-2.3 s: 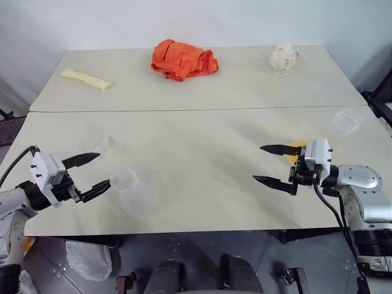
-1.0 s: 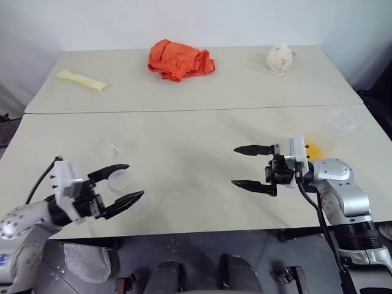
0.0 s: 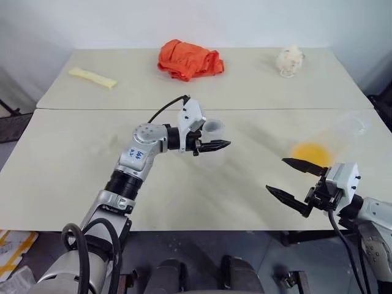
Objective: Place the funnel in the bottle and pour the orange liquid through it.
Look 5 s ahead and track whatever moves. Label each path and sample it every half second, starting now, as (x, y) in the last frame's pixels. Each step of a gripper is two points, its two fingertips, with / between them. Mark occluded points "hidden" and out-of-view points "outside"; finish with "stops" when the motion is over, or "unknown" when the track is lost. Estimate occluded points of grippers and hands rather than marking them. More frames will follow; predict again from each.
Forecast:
clear funnel: (103, 146) (103, 146) (103, 146) (103, 146) (103, 146) (103, 146) (134, 136) (168, 125) (162, 138) (149, 149) (147, 148)
left gripper: (223, 131)/(232, 143) (180, 130)/(193, 145) (127, 127)/(147, 145) (91, 142)/(116, 150) (98, 142)/(117, 145) (104, 142)/(118, 140) (137, 133)/(144, 134) (175, 121)/(178, 127) (167, 129)/(171, 136) (119, 155)/(138, 162) (117, 158)/(143, 164)
right gripper: (282, 159)/(266, 186) (266, 148)/(250, 176) (243, 134)/(231, 164) (230, 130)/(220, 162) (229, 133)/(220, 165) (228, 135)/(220, 168) (249, 136)/(235, 164) (270, 137)/(250, 161) (272, 133)/(251, 157) (257, 128)/(241, 154) (250, 127)/(236, 154)

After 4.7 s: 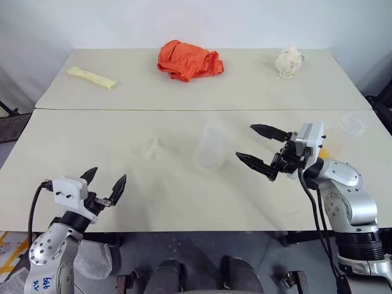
clear funnel: (149, 149) (146, 148) (145, 146) (134, 127) (197, 98) (206, 113) (211, 121) stops
large clear bottle: (323, 140) (323, 140) (323, 140) (323, 140) (323, 140) (323, 140) (323, 140) (323, 140) (323, 140) (323, 140) (328, 133)
left gripper: (97, 167)/(126, 175) (130, 151)/(154, 157) (140, 146)/(151, 148) (130, 124)/(137, 125) (196, 103)/(198, 107) (205, 114)/(207, 118) (216, 116)/(213, 135) (184, 111)/(193, 141) (164, 130)/(178, 155) (168, 132)/(183, 157) (168, 130)/(184, 157)
right gripper: (250, 126)/(236, 153) (251, 128)/(236, 155) (249, 131)/(235, 159) (260, 131)/(242, 157) (279, 133)/(255, 155) (282, 132)/(256, 154) (282, 131)/(256, 153) (315, 133)/(285, 148) (369, 153)/(336, 156) (360, 133)/(330, 132) (355, 123)/(322, 118)

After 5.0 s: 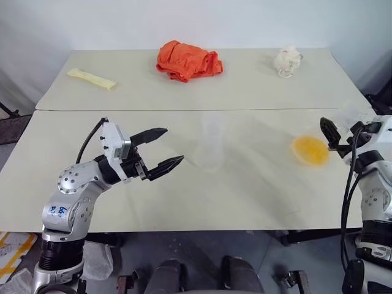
large clear bottle: (328, 133) (323, 135) (318, 137) (314, 132) (257, 96) (250, 78) (244, 72) (241, 70) (239, 69) (238, 66) (239, 65)
left gripper: (168, 130)/(184, 157) (169, 130)/(185, 157) (170, 130)/(186, 158) (171, 130)/(187, 158) (171, 130)/(187, 157) (173, 131)/(190, 157) (176, 130)/(193, 157) (177, 129)/(195, 155) (179, 129)/(198, 155) stops
right gripper: (355, 123)/(322, 118) (352, 123)/(318, 117) (349, 124)/(315, 117) (344, 117)/(309, 109) (250, 68)/(235, 92) (226, 69)/(225, 102) (214, 72)/(219, 102) (208, 75)/(217, 103) stops

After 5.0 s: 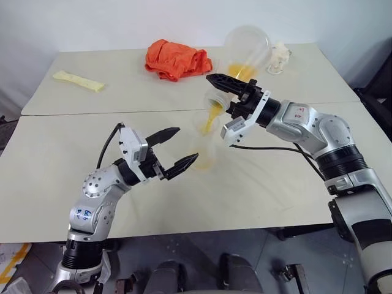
clear funnel: (206, 124) (206, 124) (206, 124) (206, 124) (206, 124) (206, 124) (206, 124) (208, 124) (211, 124) stops
large clear bottle: (239, 65) (237, 65) (236, 63) (235, 62) (237, 58) (237, 55) (237, 55) (255, 70) (300, 104) (326, 135) (329, 137)
left gripper: (180, 129)/(199, 154) (180, 127)/(199, 153) (180, 126)/(200, 152) (180, 126)/(199, 151) (180, 126)/(200, 151) (180, 125)/(200, 150) (180, 125)/(200, 149) (178, 125)/(198, 149) (177, 125)/(196, 149) (174, 129)/(192, 154) (162, 140)/(179, 166)
right gripper: (206, 77)/(217, 103) (204, 78)/(215, 103) (202, 77)/(214, 102) (202, 76)/(214, 102) (202, 74)/(215, 99) (202, 73)/(215, 98) (204, 70)/(215, 97) (246, 65)/(237, 87) (323, 82)/(288, 88) (338, 121)/(309, 123) (310, 132)/(290, 146)

